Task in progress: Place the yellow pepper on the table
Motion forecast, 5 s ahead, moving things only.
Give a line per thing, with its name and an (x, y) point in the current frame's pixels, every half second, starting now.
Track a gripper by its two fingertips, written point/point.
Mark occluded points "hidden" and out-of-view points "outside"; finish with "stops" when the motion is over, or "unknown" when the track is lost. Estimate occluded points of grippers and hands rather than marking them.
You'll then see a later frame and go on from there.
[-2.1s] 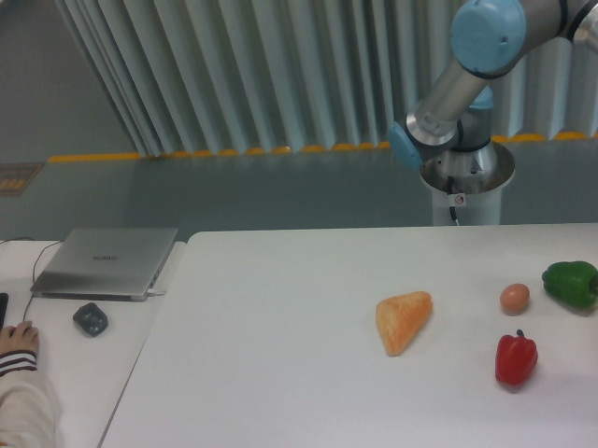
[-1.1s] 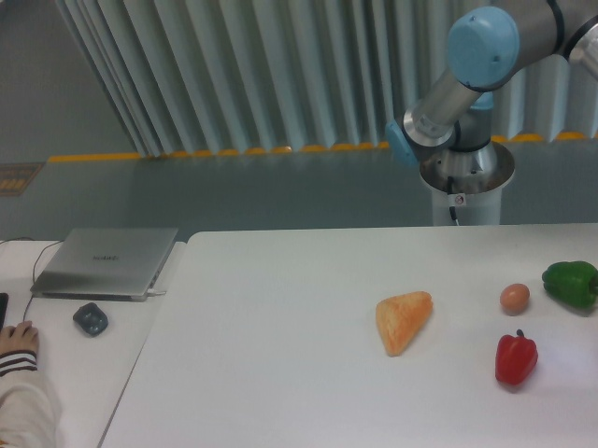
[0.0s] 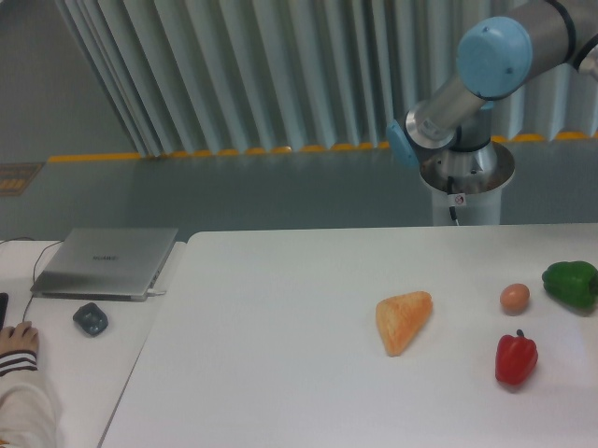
yellow bell pepper: hidden hidden hidden hidden hidden hidden (594, 313) (505, 318) (487, 333) (467, 347) (444, 358)
gripper: outside outside outside outside outside outside outside (512, 322)/(492, 305) (496, 341)/(477, 328) (470, 346)/(451, 332) (466, 344)/(431, 316)

